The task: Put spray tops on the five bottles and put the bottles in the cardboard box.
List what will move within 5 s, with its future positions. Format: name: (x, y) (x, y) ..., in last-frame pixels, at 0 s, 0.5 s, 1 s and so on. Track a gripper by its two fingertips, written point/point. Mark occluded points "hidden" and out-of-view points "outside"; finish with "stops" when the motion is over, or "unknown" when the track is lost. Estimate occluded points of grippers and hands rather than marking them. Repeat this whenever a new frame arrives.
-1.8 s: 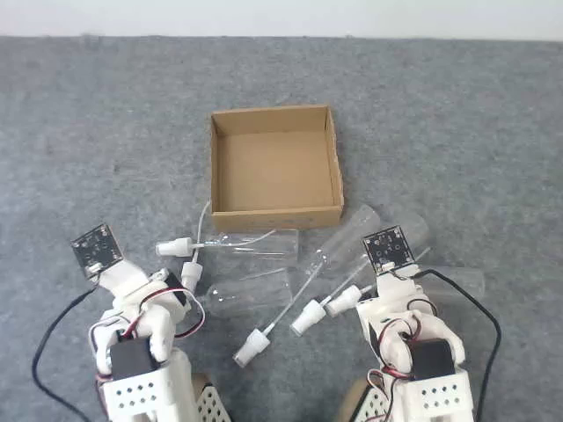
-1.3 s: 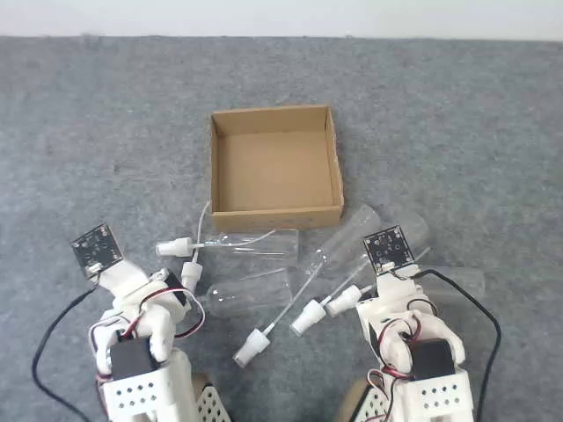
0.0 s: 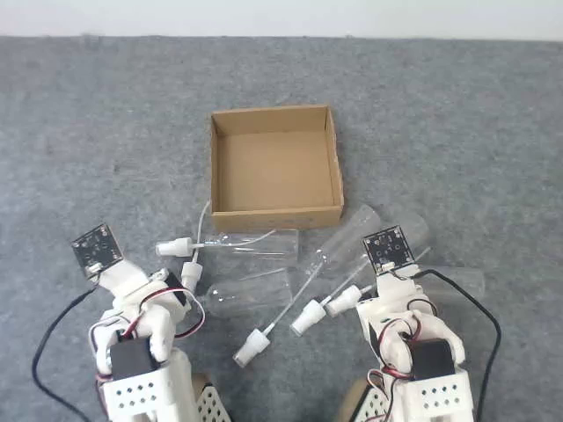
right gripper: (387, 299)/(398, 296) (387, 299)/(398, 296) (387, 299)/(398, 296) (380, 286)/(418, 282) (406, 251)/(460, 241) (421, 240)/(477, 221) (422, 257)/(472, 222) (427, 290)/(472, 250) (421, 303)/(461, 265) (428, 306)/(466, 270) (429, 306)/(470, 271)

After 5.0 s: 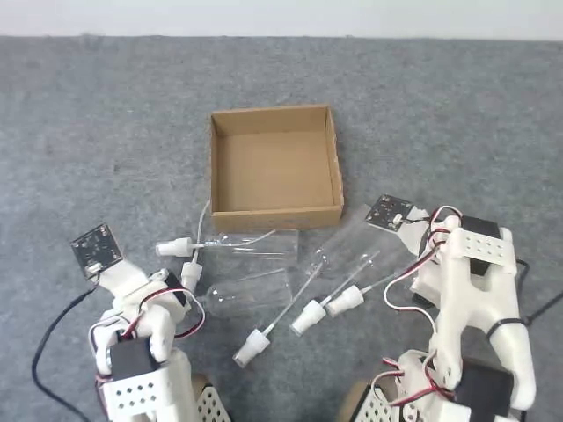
clear plastic bottle: hidden hidden (491, 266) hidden hidden hidden hidden hidden (482, 280) (456, 267) (405, 245)
right gripper: (429, 306)/(470, 271) (448, 299)/(490, 261) (456, 282)/(509, 256) (460, 281)/(515, 259) (466, 288)/(513, 257) (468, 289)/(508, 256) (459, 289)/(498, 257) (453, 295)/(492, 263) (454, 305)/(492, 270) (431, 289)/(475, 264) (374, 254)/(424, 239)

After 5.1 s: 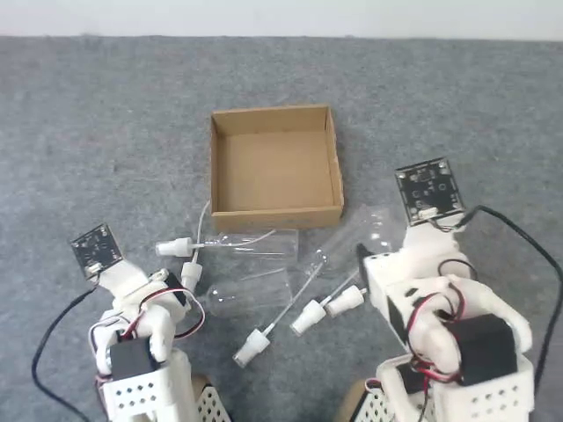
clear plastic bottle: (393, 241) (357, 223) (357, 227) (357, 229) (357, 229) (357, 229) (362, 228) (375, 225) (389, 223) (398, 221) (404, 220)
left gripper: (158, 302)/(167, 296) (158, 302)/(167, 296) (158, 302)/(167, 296) (158, 302)/(167, 296) (158, 302)/(167, 296) (158, 302)/(167, 296) (137, 253)/(146, 249) (145, 247)/(168, 245) (153, 240)/(191, 241) (174, 254)/(213, 260) (204, 282)/(235, 293)
right gripper: (360, 246)/(411, 233) (324, 222)/(373, 209) (326, 225)/(374, 211) (326, 223)/(373, 210) (325, 221)/(372, 208) (325, 221)/(372, 208) (332, 218)/(378, 207) (347, 213)/(394, 206) (362, 207)/(410, 204) (371, 204)/(420, 204) (378, 203)/(425, 204)

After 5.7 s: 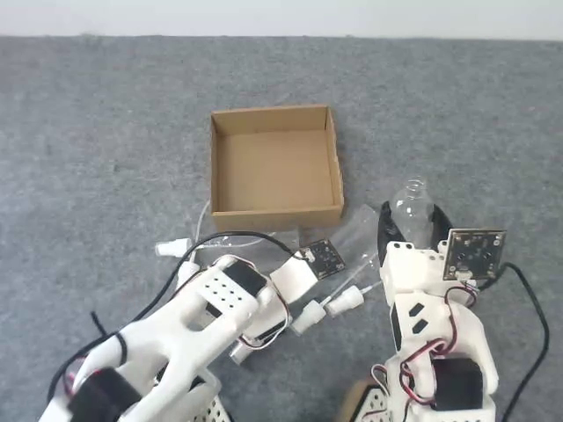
white spray top with tube: (267, 322) hidden hidden hidden hidden (183, 304) (207, 351) stops
left gripper: (245, 321)/(267, 339) (241, 307)/(259, 322) (237, 294)/(252, 305) (220, 279)/(232, 287) (151, 260)/(163, 264) (83, 241)/(93, 240) (46, 250)/(58, 248) (77, 257)/(118, 261) (139, 287)/(177, 301) (164, 297)/(201, 310) (181, 304)/(215, 322)

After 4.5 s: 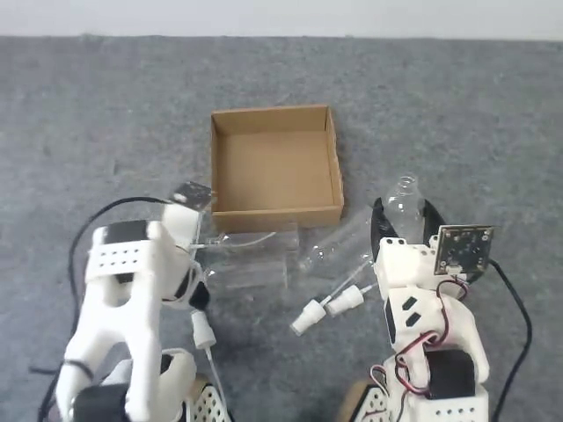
white spray top with tube: (208, 350) (208, 350) (208, 350) (207, 351) (207, 352) (192, 346) (174, 337) (173, 332) (171, 328) (170, 326) (160, 326)
left gripper: (164, 297)/(201, 310) (181, 304)/(215, 322) (175, 294)/(207, 311) (170, 294)/(202, 313) (181, 322)/(213, 342) (170, 326)/(196, 338) (153, 324)/(172, 324) (146, 317)/(164, 316) (139, 311)/(156, 308) (126, 303)/(161, 298) (132, 303)/(164, 298)

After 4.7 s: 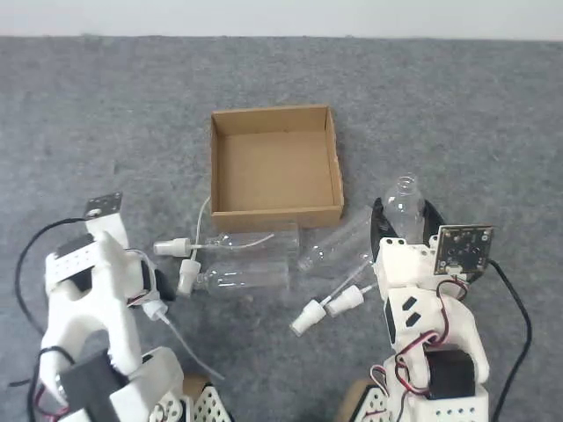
clear plastic bottle: (404, 215) (404, 215) (398, 216) (380, 221) (359, 228) (346, 233) (339, 238) (319, 242) (313, 240) stops
white spray top with tube: (170, 326) (153, 327) (127, 305) (103, 271) hidden (111, 191) (161, 153) (211, 153) (215, 158) (222, 161) (234, 161)
left gripper: (132, 304)/(172, 299) (131, 303)/(159, 298) (114, 284)/(134, 279) (78, 238)/(96, 231) (63, 185)/(83, 177) (80, 136)/(100, 129) (122, 108)/(144, 100) (165, 105)/(189, 96) (168, 110)/(192, 100) (176, 113)/(200, 104) (192, 113)/(217, 106)
right gripper: (378, 198)/(425, 199) (378, 198)/(425, 199) (372, 200)/(418, 199) (352, 208)/(398, 203) (331, 219)/(375, 209) (318, 227)/(360, 212) (310, 232)/(351, 214) (290, 240)/(329, 217) (284, 237)/(321, 212) (282, 233)/(318, 207) (280, 234)/(316, 208)

